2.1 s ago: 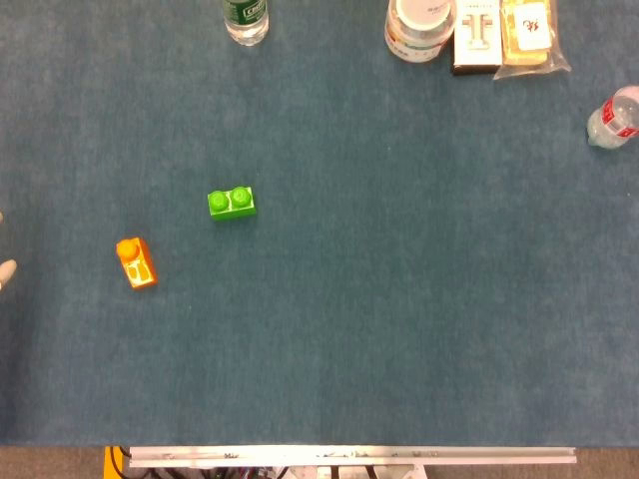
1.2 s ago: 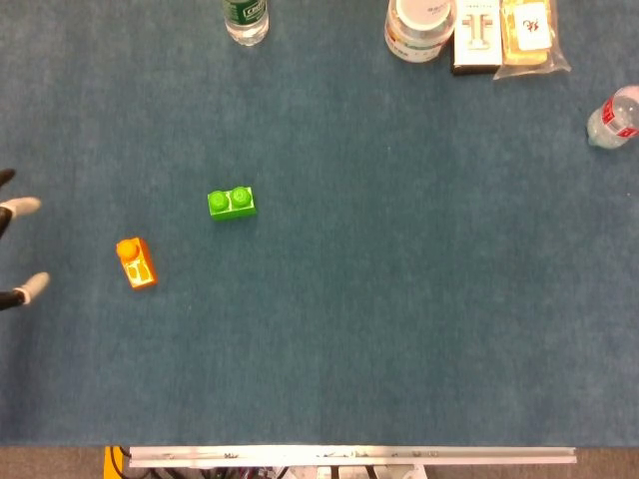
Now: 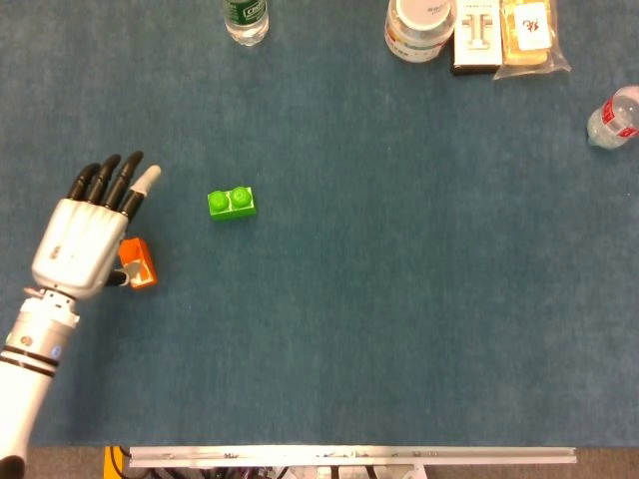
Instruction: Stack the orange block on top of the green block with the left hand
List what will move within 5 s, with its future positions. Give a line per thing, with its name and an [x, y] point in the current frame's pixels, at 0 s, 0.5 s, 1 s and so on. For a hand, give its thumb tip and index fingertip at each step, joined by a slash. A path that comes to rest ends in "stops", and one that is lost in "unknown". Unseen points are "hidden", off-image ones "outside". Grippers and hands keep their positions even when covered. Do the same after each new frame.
orange block: [137, 263] [137, 263] [137, 263] [136, 264] [133, 265] [122, 267] [109, 267] [108, 262] [107, 258] [106, 261] [113, 256]
left robot hand: [138, 265]/[157, 169] [156, 264]/[178, 169] [162, 260]/[183, 167] [156, 266]/[177, 174] [146, 276]/[166, 183] [123, 284]/[142, 189] [105, 285]/[118, 192] [114, 282]/[125, 217] [115, 271]/[123, 240] [110, 275]/[117, 247] [116, 270]/[123, 242]

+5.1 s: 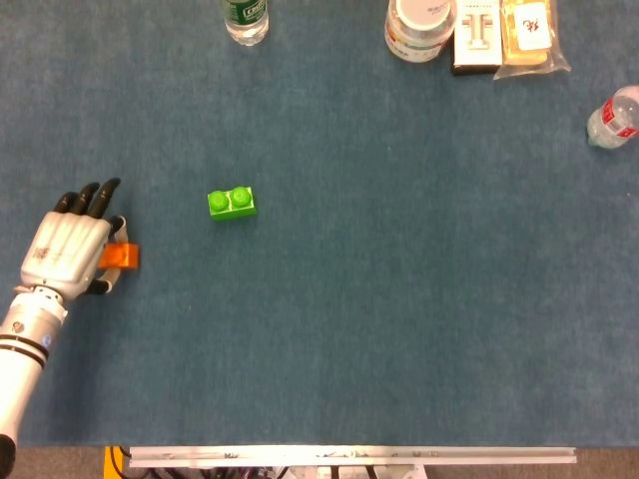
orange block: [114, 255] [140, 220] [170, 205] [195, 198] [209, 195] [219, 195] [226, 195] [226, 196] [227, 197] [228, 201] [228, 203]
left robot hand: [117, 269]/[124, 242] [143, 236]/[152, 206] [175, 221]/[184, 191] [205, 214]/[213, 183] [221, 210]/[225, 179] [231, 210]/[234, 179] [237, 209]/[240, 178] [236, 210]/[239, 179] [236, 211]/[240, 180] [238, 214]/[241, 184] [241, 218]/[251, 153]

